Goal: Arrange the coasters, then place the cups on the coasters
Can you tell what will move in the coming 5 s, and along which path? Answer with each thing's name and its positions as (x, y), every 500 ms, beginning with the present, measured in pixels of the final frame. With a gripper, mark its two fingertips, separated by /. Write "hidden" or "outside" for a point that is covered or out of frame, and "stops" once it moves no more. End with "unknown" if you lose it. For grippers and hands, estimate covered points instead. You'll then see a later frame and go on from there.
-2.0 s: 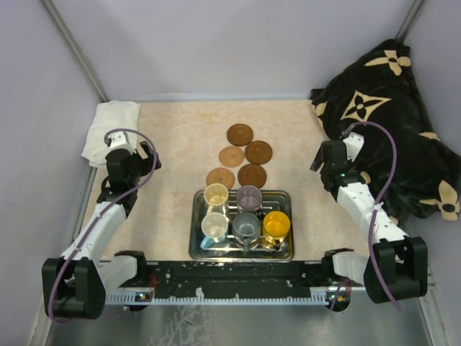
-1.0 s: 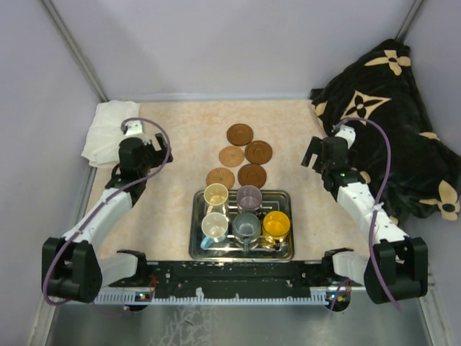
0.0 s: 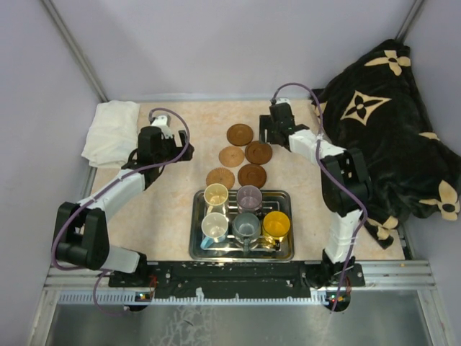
dark brown wooden coaster: (259, 152) (258, 153) (262, 155) (275, 163) (283, 163) (288, 163) (290, 163) (290, 163) hidden hidden (290, 163)
robot's left gripper: (172, 150)/(193, 148) (173, 152)/(194, 151) (173, 152)/(194, 151) (175, 153)/(196, 152) (176, 153)/(197, 153) (176, 153)/(197, 153) (175, 156)/(197, 156) (174, 158)/(196, 157) stops
robot's right gripper: (262, 139)/(280, 138) (259, 151)/(276, 150) (266, 154)/(275, 154) (283, 164)/(291, 165) (297, 163)/(306, 165) (296, 161)/(307, 163) (282, 150)/(294, 149) (260, 169)/(273, 167) (253, 175)/(268, 171) (253, 172)/(260, 170) (261, 165)/(268, 164)

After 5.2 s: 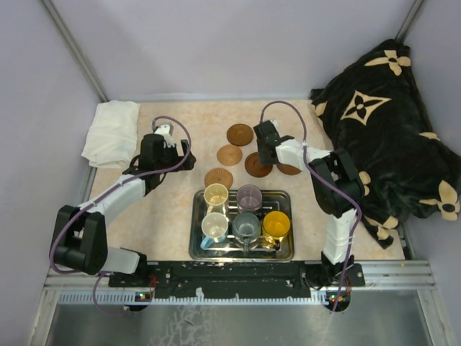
light woven coaster: (218, 179) (218, 179) (218, 179) (218, 179) (218, 179) (219, 179) (217, 177) (205, 172) (189, 166) (190, 160) (191, 159)
robot's left gripper: (174, 160)/(195, 159) (174, 161)/(195, 160) (174, 161)/(195, 160) (176, 160)/(197, 159) (179, 163)/(199, 162) (187, 172)/(208, 173) (185, 173)/(207, 174) (173, 171)/(195, 169) (154, 170)/(175, 165) (157, 163)/(178, 157) (156, 164)/(177, 158)
robot's right gripper: (266, 162)/(273, 161) (268, 161)/(276, 160) (265, 158)/(277, 156) (246, 135)/(257, 132) (232, 152)/(242, 149) (231, 157)/(240, 154) (234, 151)/(244, 148) (232, 151)/(242, 149) (224, 153)/(234, 149) (223, 158)/(233, 155) (219, 161)/(228, 157)

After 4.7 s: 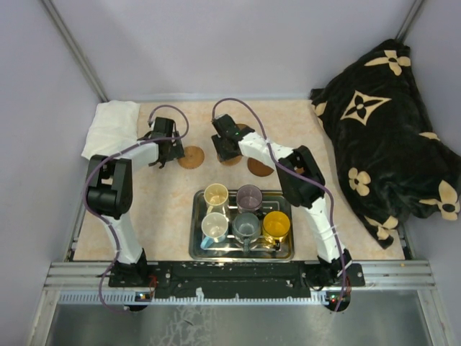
light woven coaster: (191, 157) (190, 160) (184, 159) stops
light woven coaster: (229, 155) (223, 155) (215, 157) (212, 158) stops
robot's left gripper: (157, 162)/(178, 157) (155, 166)/(176, 160) (150, 167)/(171, 159) (149, 167)/(170, 160) (149, 168)/(170, 161) (147, 167)/(169, 161) (147, 154)/(169, 148) (155, 160)/(177, 154) (159, 162)/(180, 156) stops
robot's right gripper: (222, 160)/(231, 156) (214, 161)/(223, 157) (207, 164)/(216, 160) (203, 164)/(211, 160) (202, 164)/(212, 159) (205, 155)/(216, 150) (242, 151)/(253, 147) (259, 163)/(264, 162) (262, 159)/(267, 159) (267, 161)/(272, 160) (277, 158)/(282, 158)

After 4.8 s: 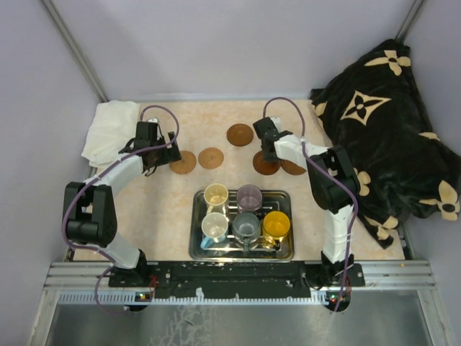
dark brown wooden coaster: (240, 135) (240, 135) (240, 135) (240, 135) (240, 136) (241, 138) (242, 143) (242, 150) (243, 157) stops
robot's right gripper: (272, 159)/(277, 159) (279, 157)/(285, 157) (253, 123)/(259, 122) (242, 134)/(247, 133) (238, 132)/(244, 131) (237, 137)/(242, 136) (238, 152)/(243, 150) (238, 158)/(242, 157) (240, 159)/(245, 158) stops

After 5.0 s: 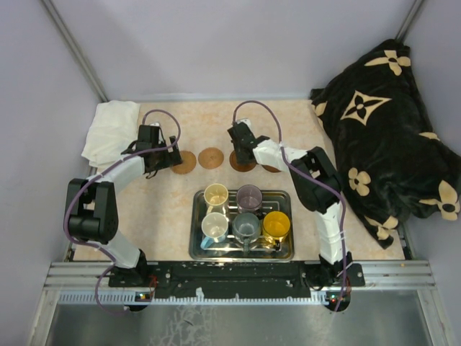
robot's right gripper: (241, 161)/(245, 161) (240, 160)/(245, 159) (239, 144)/(244, 143) (279, 160)/(285, 160) (294, 164)/(304, 165) (298, 174)/(308, 175) (291, 178)/(307, 181) (290, 176)/(305, 179) (291, 172)/(306, 176) (294, 168)/(308, 172) (295, 169)/(309, 173)

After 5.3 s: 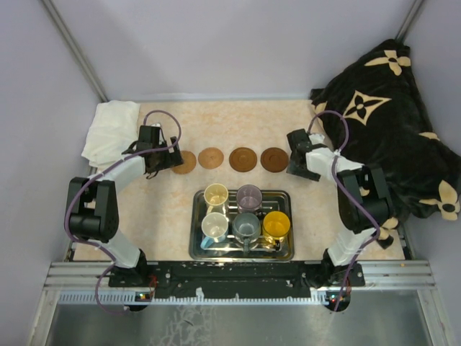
robot's left gripper: (162, 168)/(183, 162) (162, 168)/(183, 162) (161, 168)/(182, 162) (159, 167)/(181, 161) (157, 155)/(179, 152) (159, 152)/(181, 150) (167, 169)/(189, 169) (174, 196)/(195, 196) (178, 194)/(200, 192) (181, 181)/(204, 180) (178, 179)/(202, 178)
robot's right gripper: (297, 174)/(313, 178) (295, 162)/(306, 165) (284, 170)/(292, 171) (284, 168)/(290, 168) (283, 126)/(307, 130) (292, 111)/(314, 118) (299, 120)/(314, 124) (298, 127)/(315, 132) (286, 157)/(301, 159) (285, 199)/(298, 200) (278, 224)/(294, 223)

